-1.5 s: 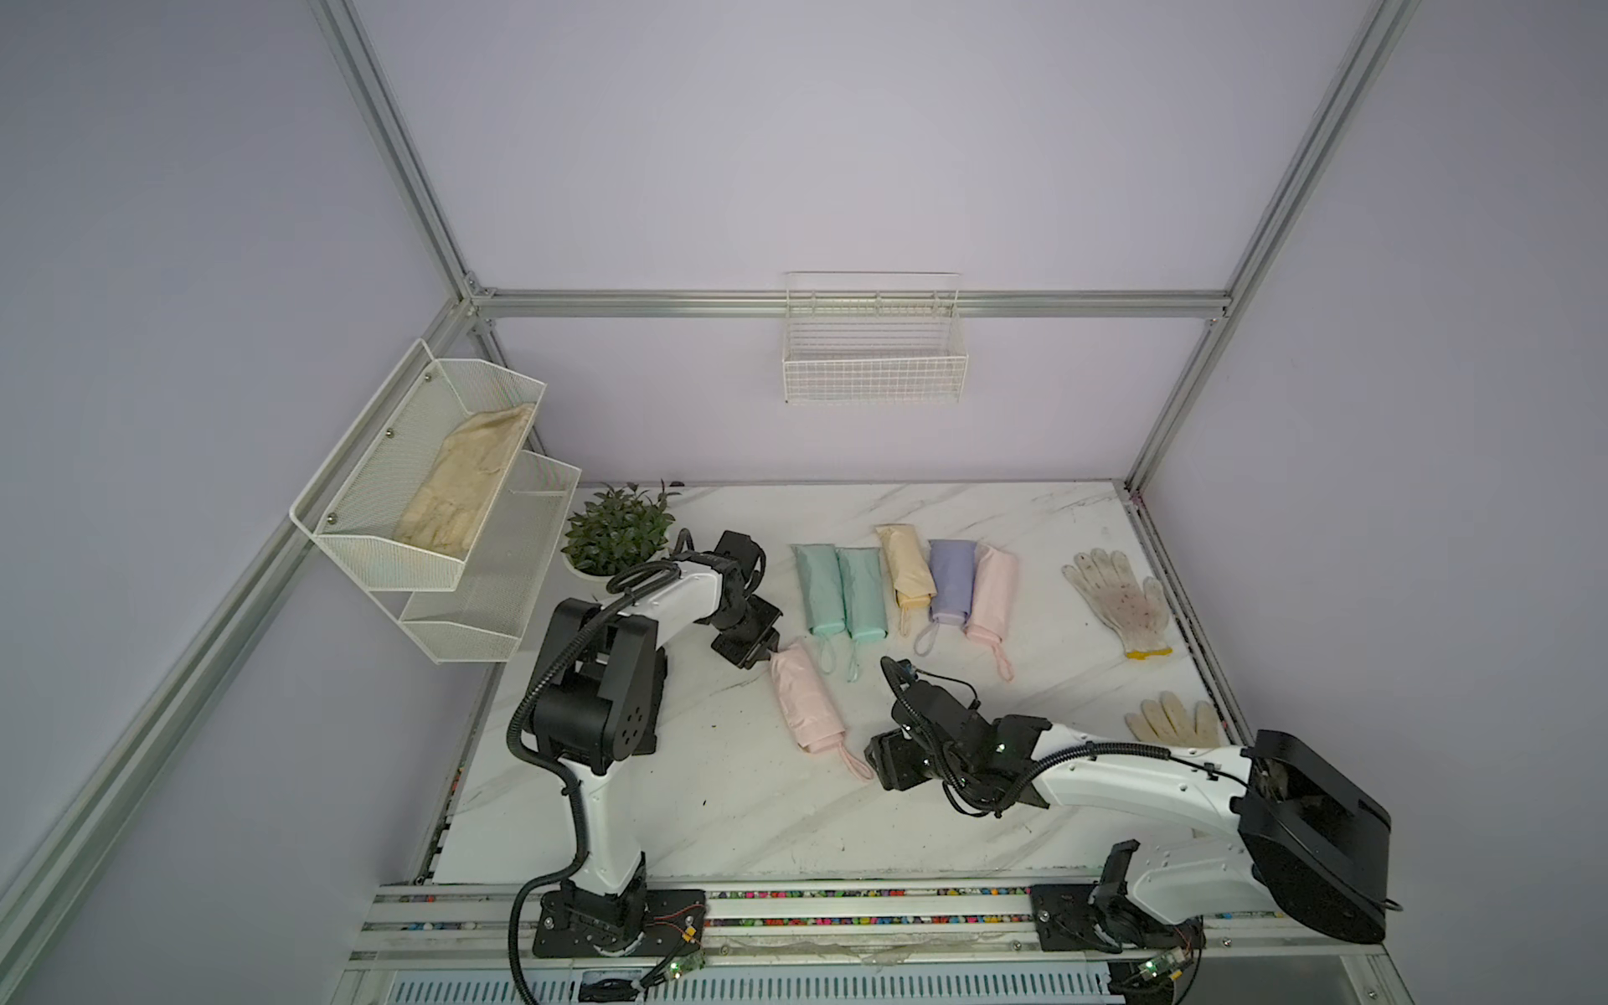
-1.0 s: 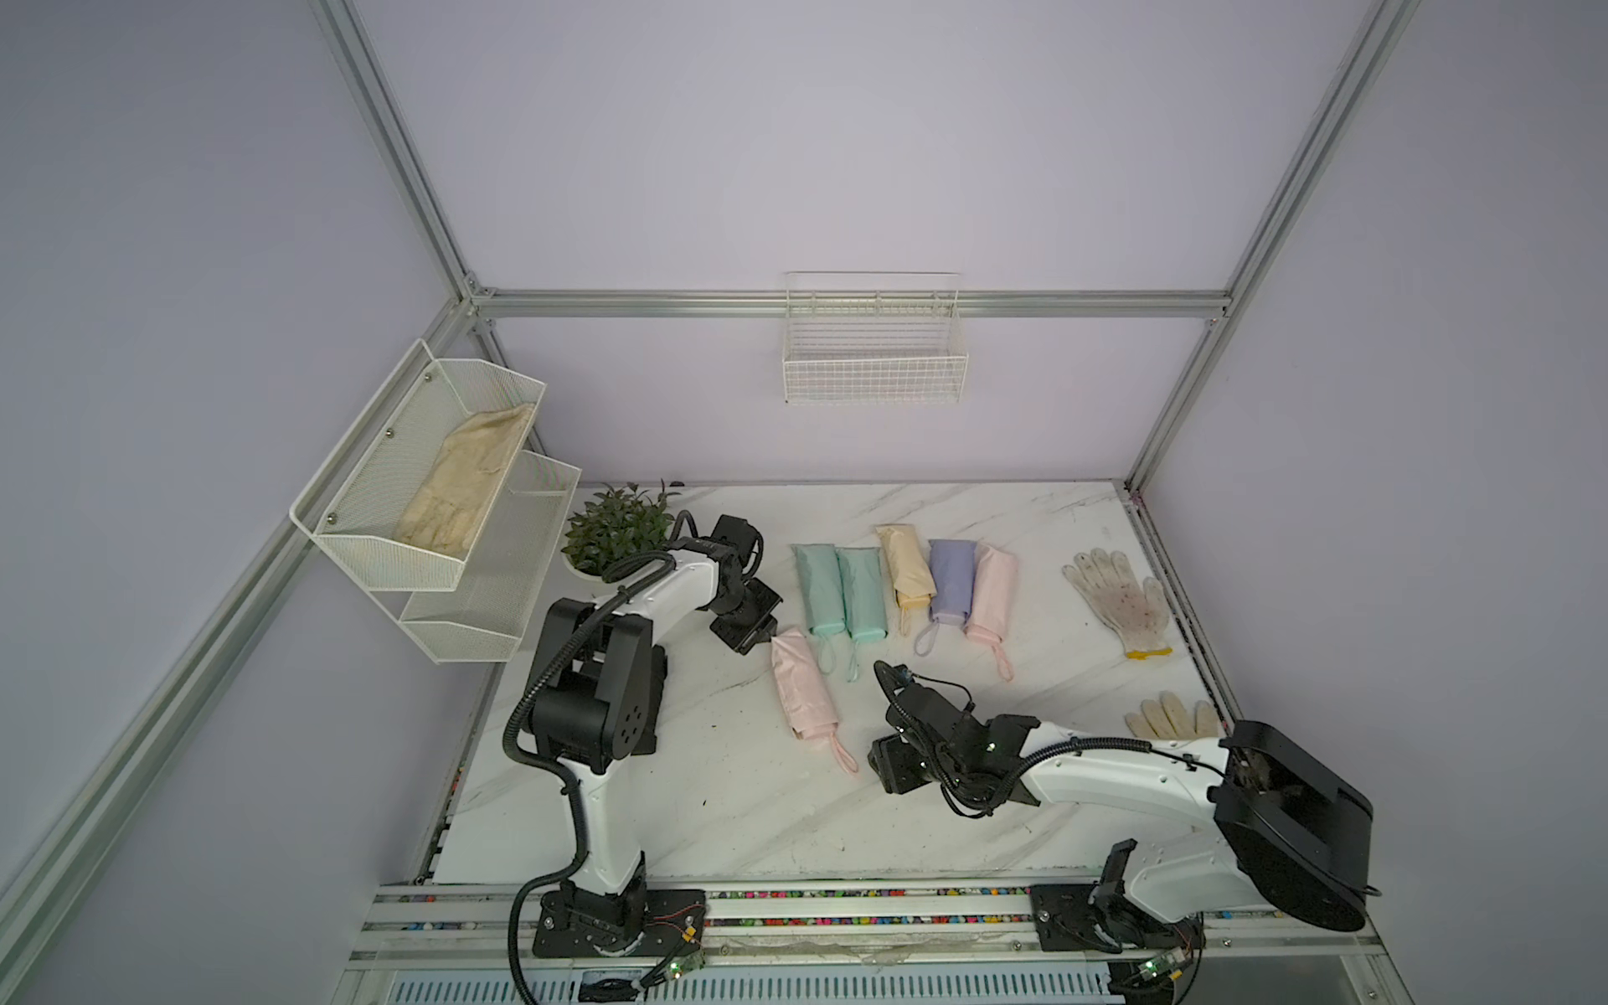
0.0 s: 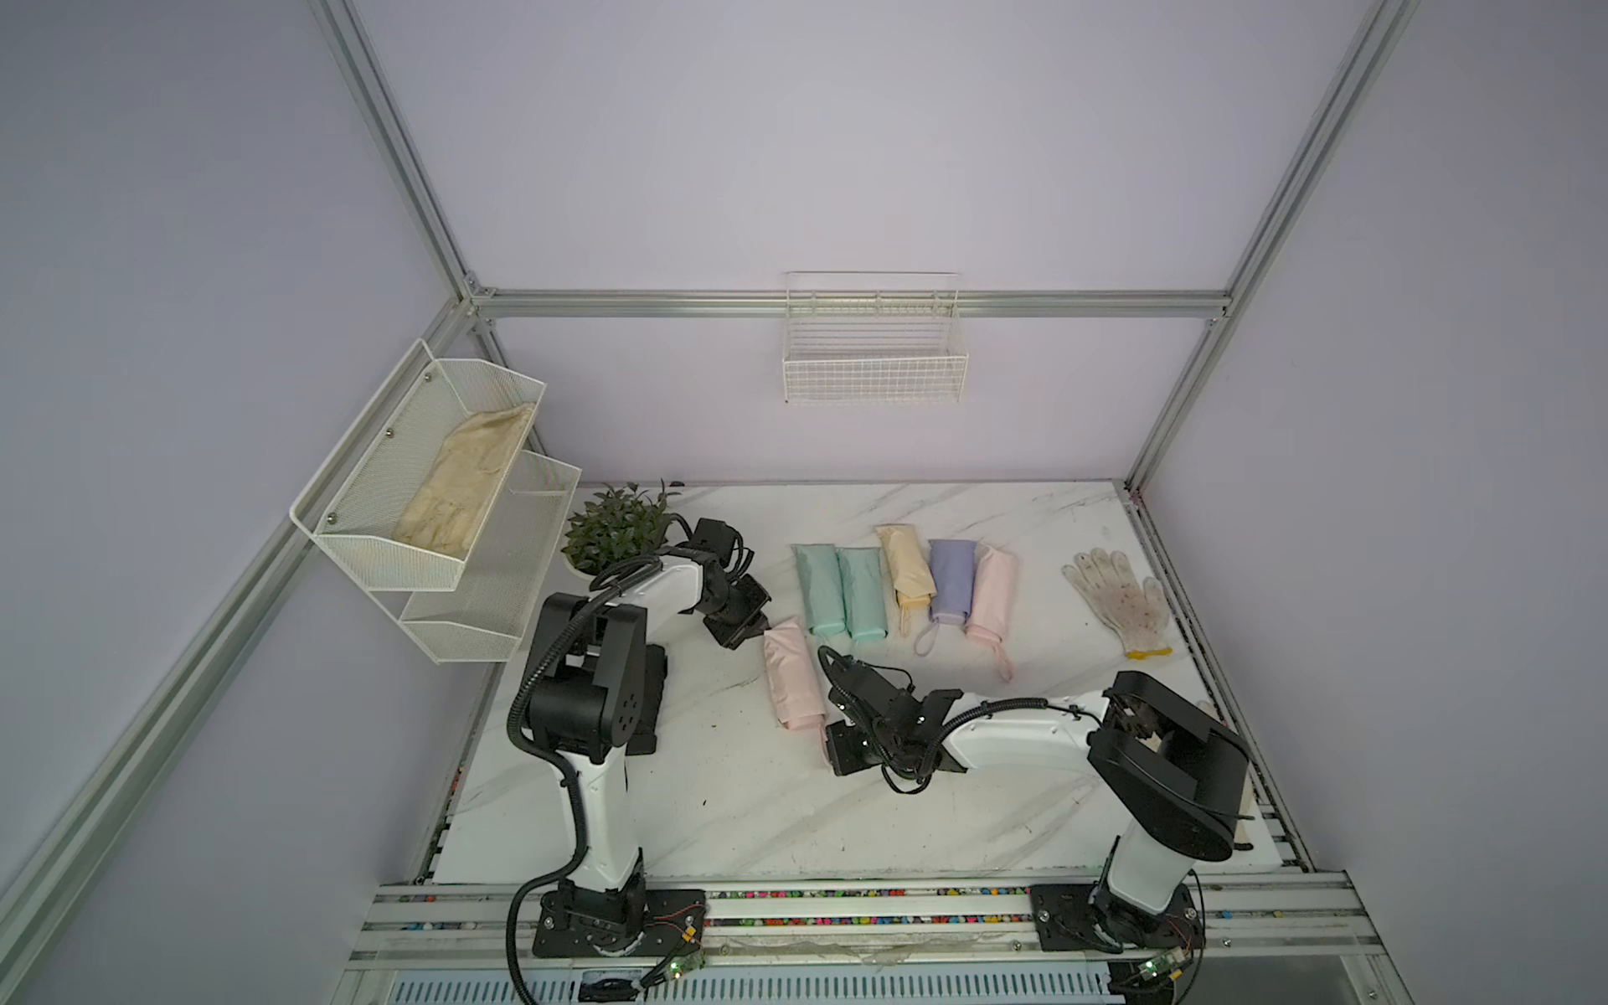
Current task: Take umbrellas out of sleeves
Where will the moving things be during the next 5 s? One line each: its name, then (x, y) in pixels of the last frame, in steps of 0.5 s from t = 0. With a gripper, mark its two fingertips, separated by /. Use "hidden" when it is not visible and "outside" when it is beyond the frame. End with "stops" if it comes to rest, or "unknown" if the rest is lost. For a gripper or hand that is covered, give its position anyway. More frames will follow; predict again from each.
pink umbrella sleeve: (791, 673) (790, 672) (788, 670) (786, 668) (785, 667) (784, 666) (783, 665) (781, 662) (784, 659) (788, 650) (786, 637)
pink folding umbrella: (794, 681) (793, 682) (792, 683) (791, 683) (794, 684) (796, 685) (800, 690) (806, 695) (812, 700) (819, 704) (826, 705)
robot's left gripper: (769, 630)/(770, 629) (765, 632)/(766, 630) (766, 631)/(767, 630) (760, 631)/(761, 629) (755, 631)/(756, 630) (754, 628)/(755, 626) (749, 623)/(750, 622) (746, 622)/(747, 621) (748, 616)/(748, 615) (763, 608)/(763, 607) (753, 596)/(754, 595)
robot's right gripper: (828, 750)/(833, 749) (818, 748)/(831, 745) (811, 756)/(818, 753) (840, 752)/(841, 752) (858, 743)/(859, 743) (854, 741)/(855, 741) (856, 747)/(857, 747) (862, 749)/(863, 749) (871, 754)/(872, 754) (877, 760)/(877, 760) (884, 764)/(885, 764)

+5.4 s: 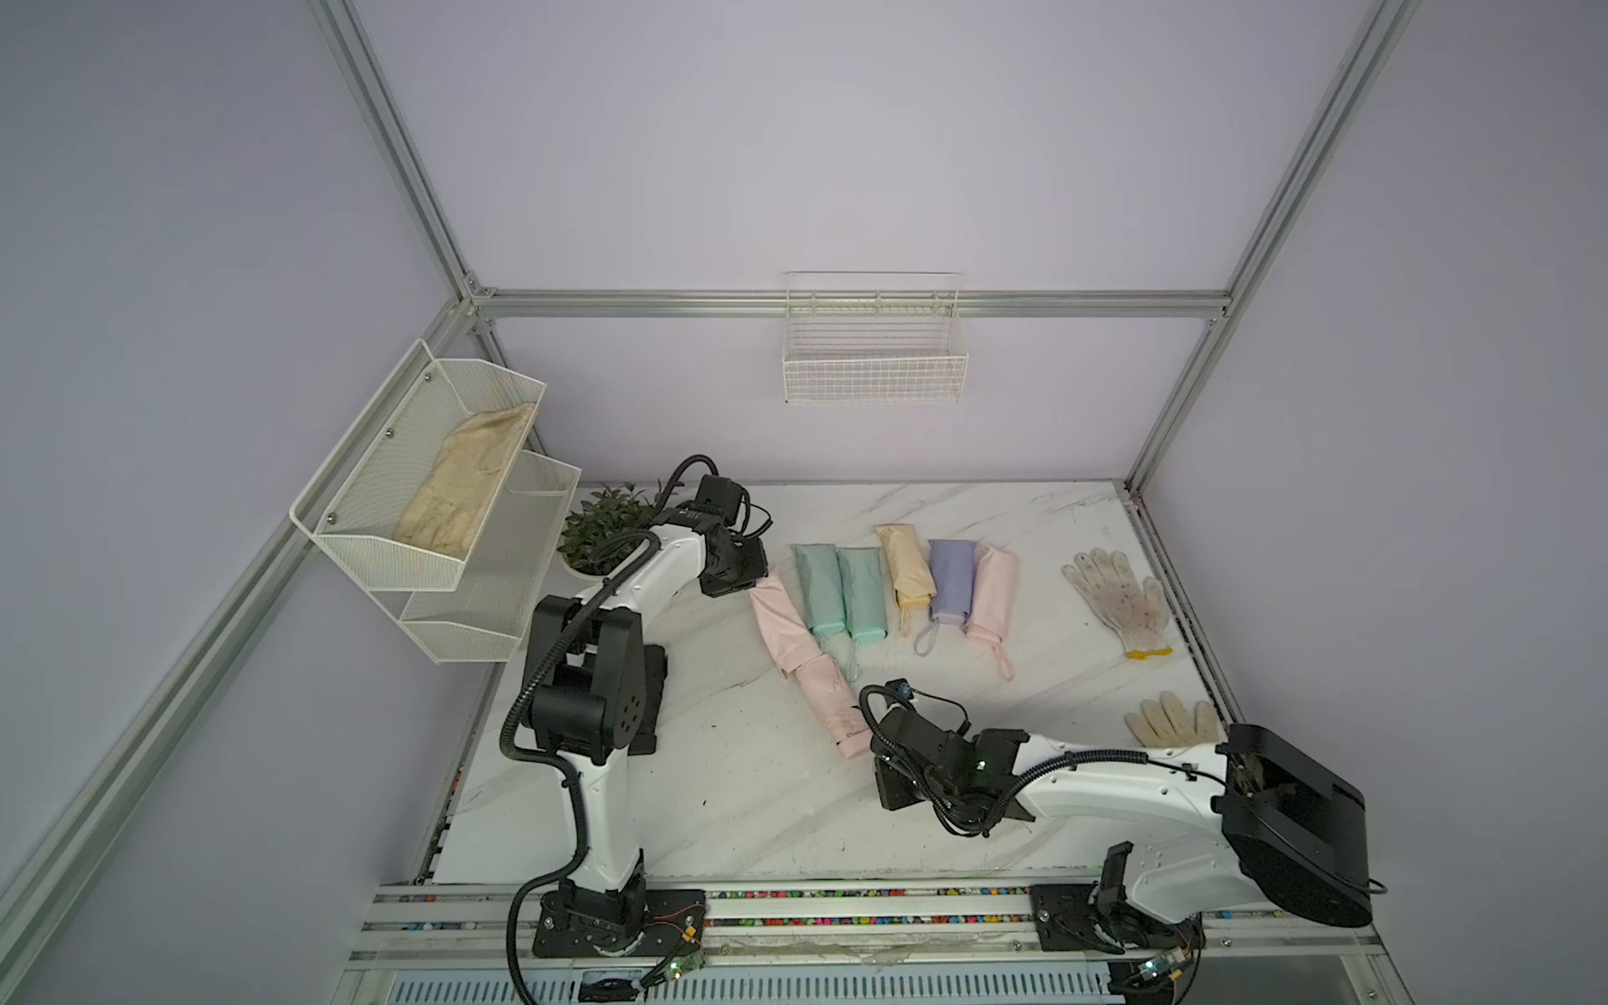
pink umbrella sleeve: (784, 626) (737, 598) (726, 598) (723, 600) (721, 600) (721, 600) (721, 600) (714, 600) (698, 600) stops
pink folding umbrella: (832, 706) (837, 711) (837, 711) (838, 712) (834, 714) (802, 704) (781, 653) (760, 621) (738, 621) stops
robot's left gripper: (752, 581)/(754, 580) (752, 532)/(754, 532) (728, 546)/(729, 546) (700, 537)/(737, 540) (724, 513)/(767, 516) (733, 520)/(775, 520) (719, 508)/(761, 506) (717, 507)/(759, 503) (717, 505)/(759, 502) (722, 506)/(763, 502) (739, 514)/(778, 510)
robot's right gripper: (885, 769)/(885, 769) (884, 772)/(888, 771) (873, 761)/(901, 751) (834, 727)/(873, 713) (799, 711)/(843, 695) (777, 700)/(808, 693) (768, 628)/(795, 635) (739, 605)/(763, 617) (728, 602)/(756, 619) (763, 572)/(797, 582) (789, 599)/(829, 599)

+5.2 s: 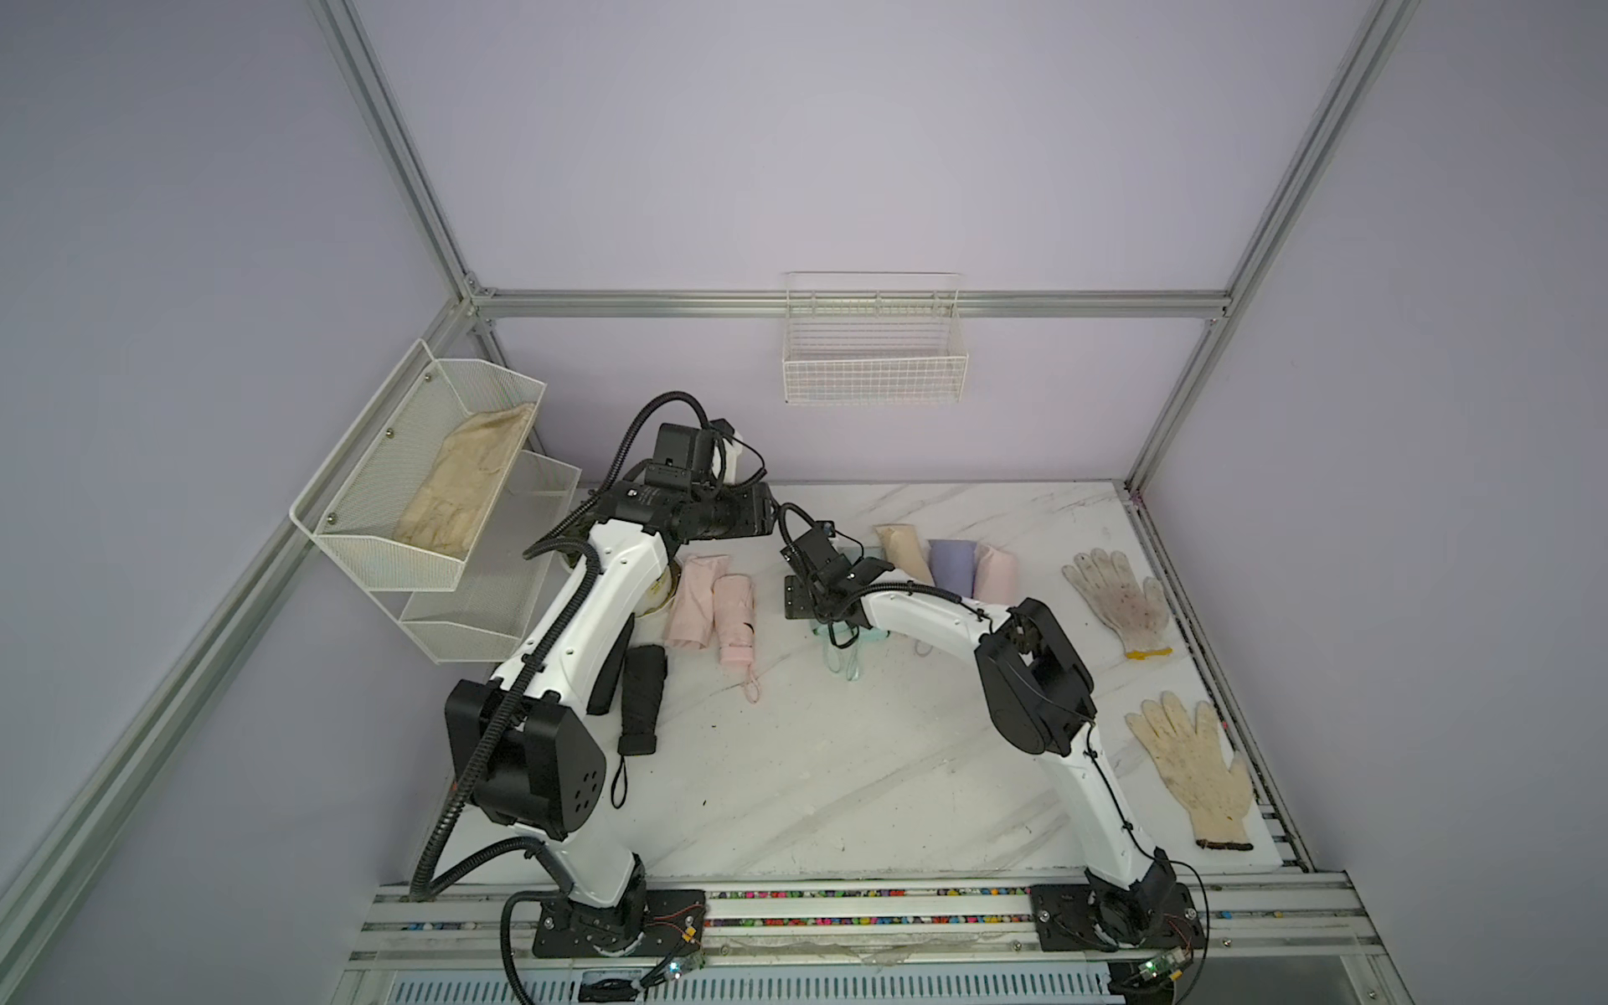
mint umbrella sleeve: (822, 590) (822, 590) (822, 590) (822, 590) (822, 590) (822, 590) (822, 593) (829, 617) (843, 644) (857, 672) (869, 696)
mint folding umbrella: (822, 595) (822, 595) (822, 595) (822, 595) (822, 595) (822, 595) (822, 598) (829, 622) (845, 650) (861, 679) (874, 703)
robot's left gripper: (740, 515)/(779, 510) (741, 518)/(780, 514) (745, 517)/(783, 513) (744, 520)/(781, 515) (744, 520)/(781, 515) (744, 520)/(782, 515) (745, 520)/(782, 515) (744, 520)/(782, 515) (779, 547)/(813, 542) (816, 644)/(849, 640) (804, 656)/(841, 652)
robot's right gripper: (794, 595)/(836, 595) (810, 596)/(853, 592) (824, 577)/(864, 575) (832, 592)/(869, 590) (872, 594)/(909, 588) (830, 581)/(872, 577) (797, 609)/(839, 602) (818, 643)/(839, 636) (874, 721)/(912, 709) (927, 767)/(955, 763) (912, 773)/(934, 771)

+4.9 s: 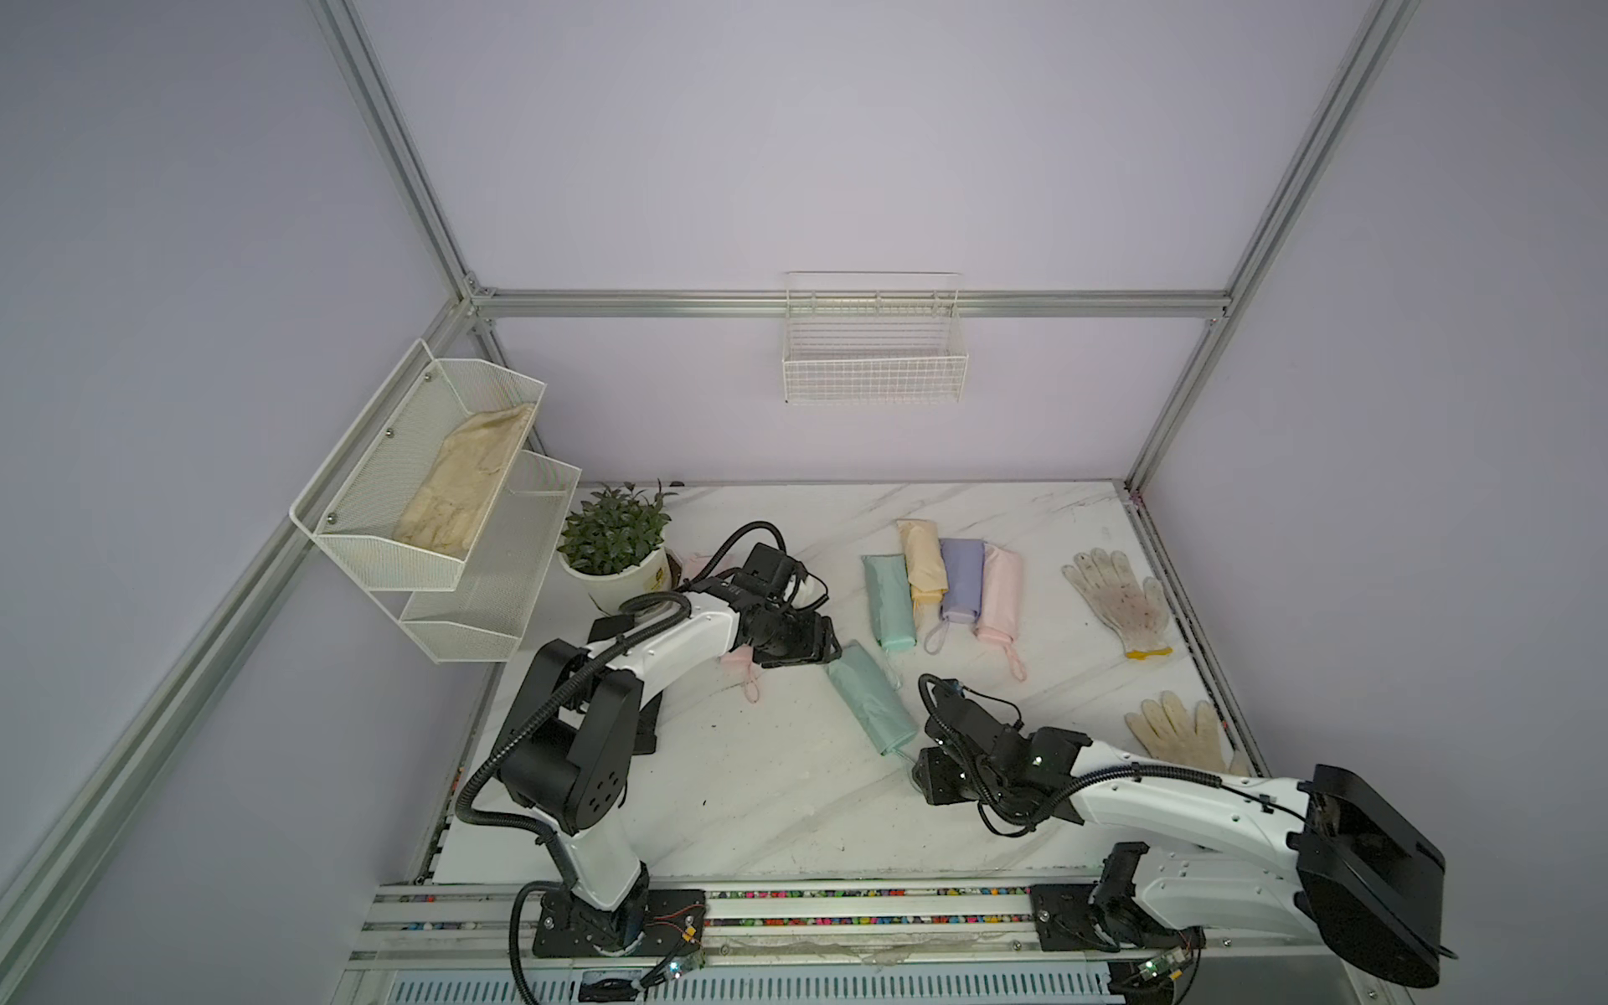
mint umbrella sleeve: (869, 696) (869, 696) (869, 696) (869, 696) (869, 696) (869, 694) (869, 692) (865, 690) (855, 686) (845, 679) (839, 672)
robot's left gripper: (804, 658)/(840, 654) (807, 650)/(843, 646) (805, 657)/(841, 653) (813, 656)/(844, 650) (815, 666)/(840, 661) (819, 671)/(838, 666) (830, 664)/(832, 664) (816, 664)/(817, 664) (803, 664)/(804, 664) (798, 644)/(800, 644) (789, 636)/(790, 635)

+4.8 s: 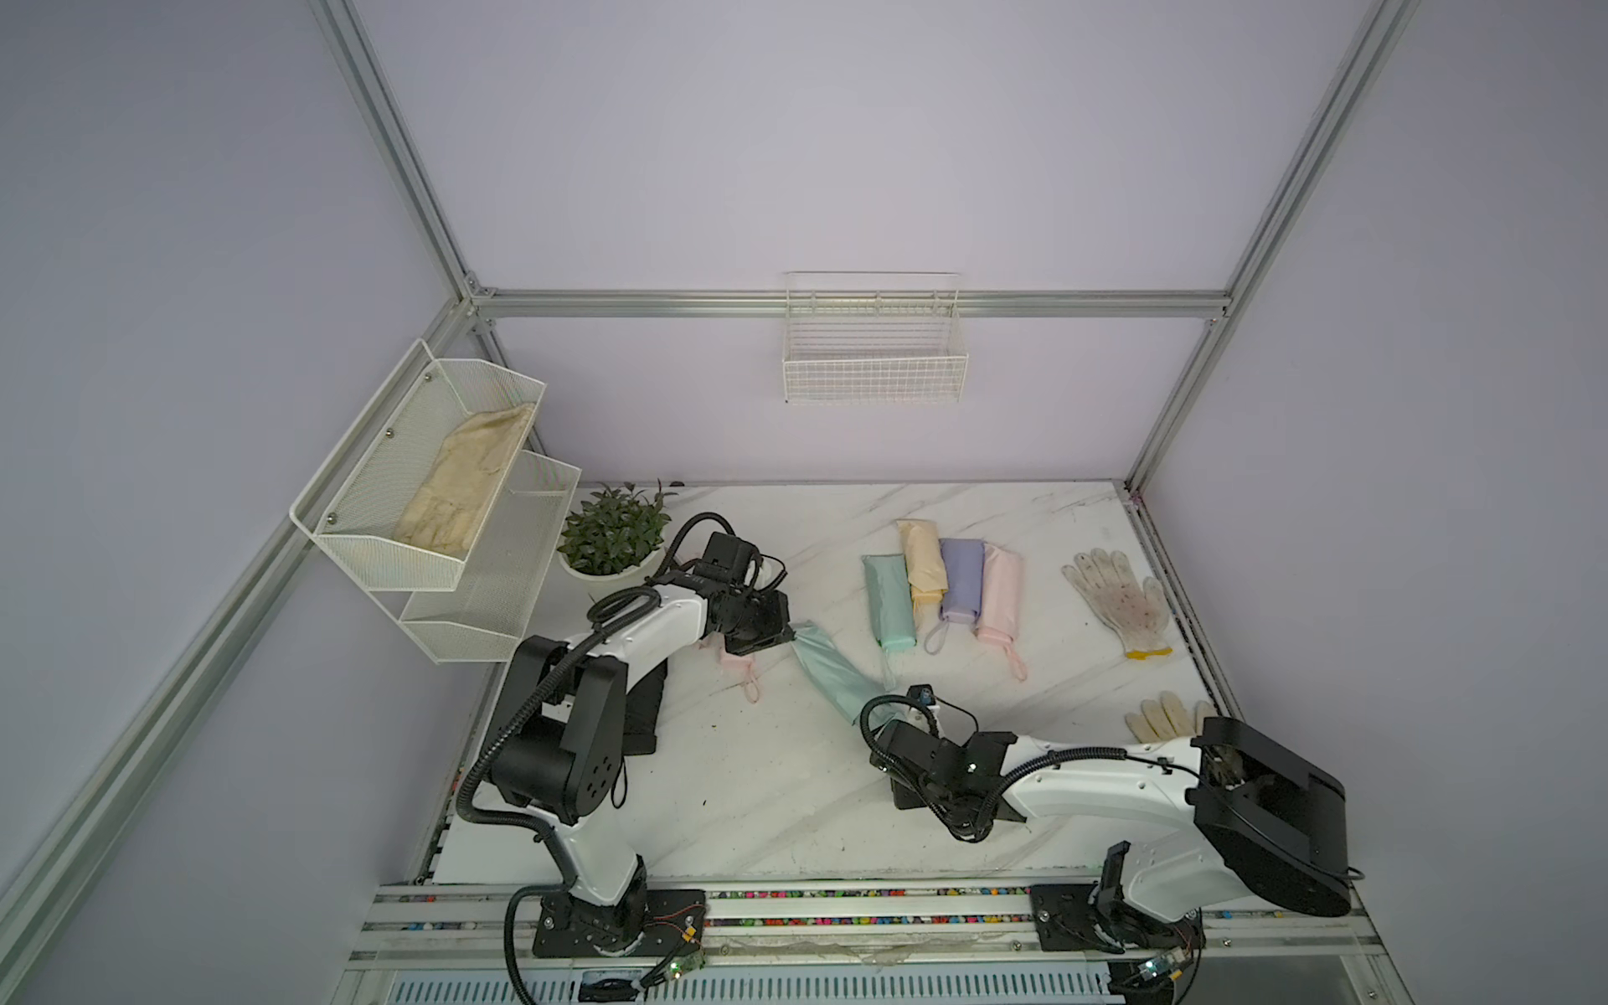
mint umbrella sleeve: (839, 673) (839, 671) (835, 671) (810, 653) (807, 646) (793, 617) (785, 600) (776, 586) stops
robot's left gripper: (790, 635)/(791, 635) (789, 632)/(791, 631) (784, 632)/(785, 632) (766, 607)/(768, 606) (767, 602)/(768, 602) (767, 569)/(769, 568) (756, 546)/(758, 546) (727, 533)/(764, 531) (731, 532)/(770, 523) (749, 530)/(786, 521) (748, 521)/(782, 511)
robot's right gripper: (911, 772)/(913, 772) (910, 772)/(913, 771) (910, 772)/(913, 771) (912, 773)/(914, 773) (912, 773)/(915, 773) (913, 773)/(916, 773) (914, 774)/(918, 773) (914, 774)/(919, 773) (869, 767)/(912, 753) (817, 713)/(870, 684) (819, 712)/(870, 688)

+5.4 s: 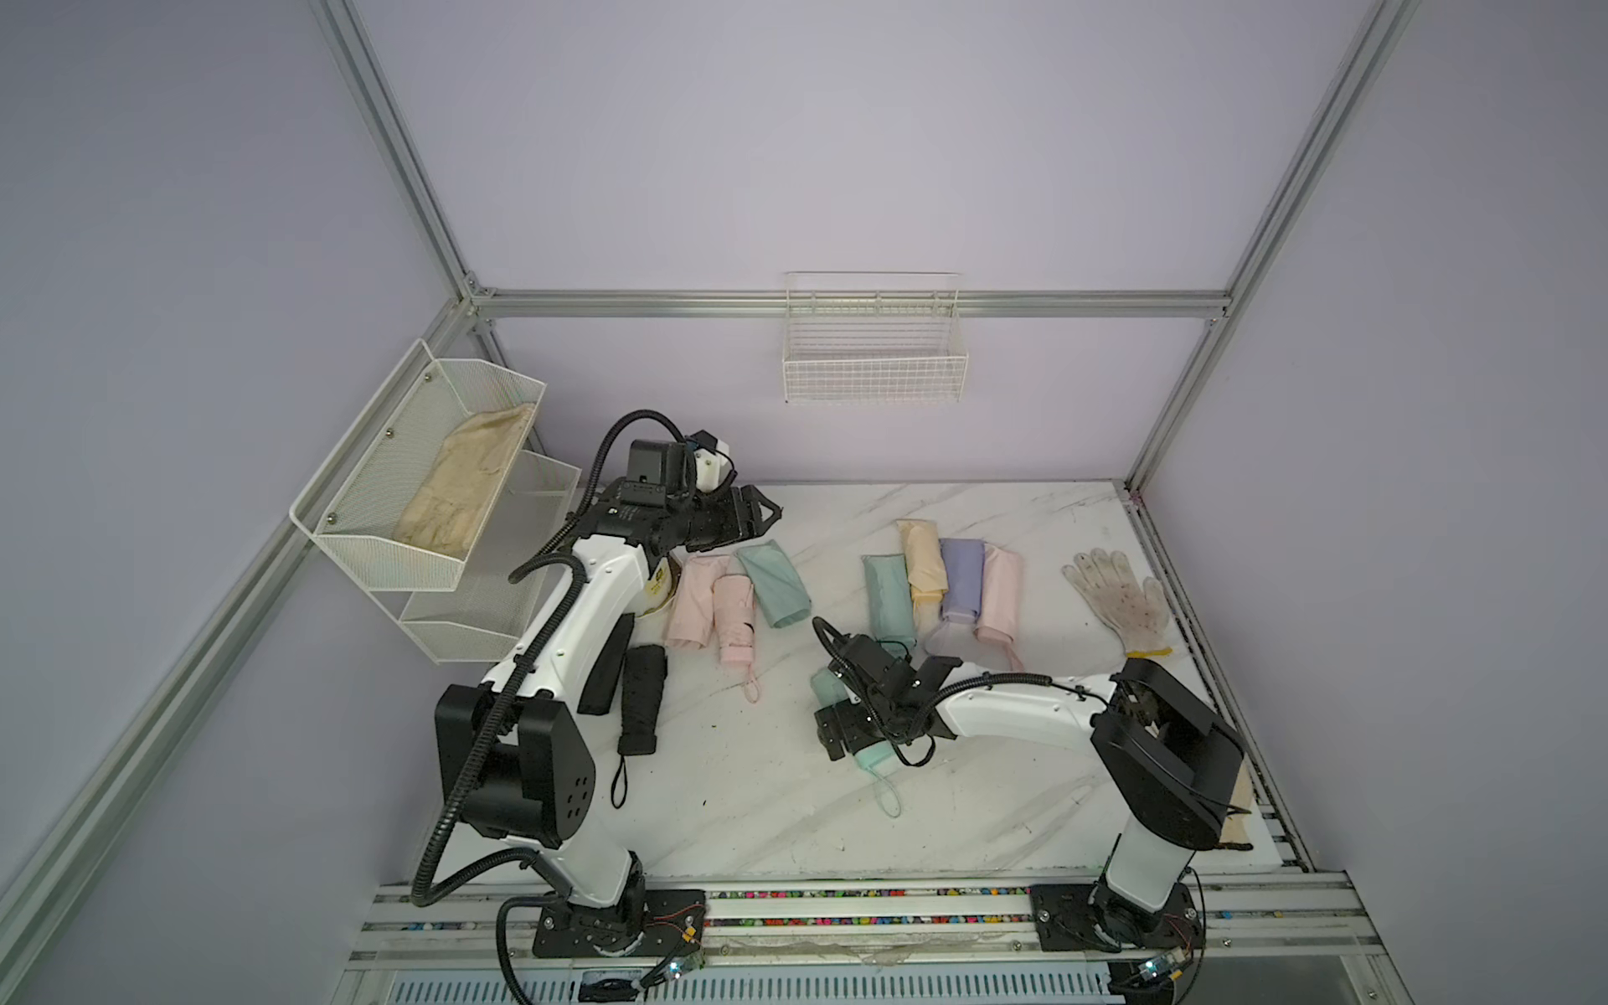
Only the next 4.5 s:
mint folding umbrella: (852, 721) (832, 717) (829, 721) (812, 688) (796, 669) stops
robot's right gripper: (819, 740)/(870, 718) (806, 744)/(854, 725) (820, 737)/(848, 727) (813, 713)/(839, 704) (791, 683)/(817, 675) (778, 687)/(812, 676) (790, 671)/(833, 659) (857, 612)/(903, 608) (868, 609)/(917, 604) (866, 622)/(915, 615)

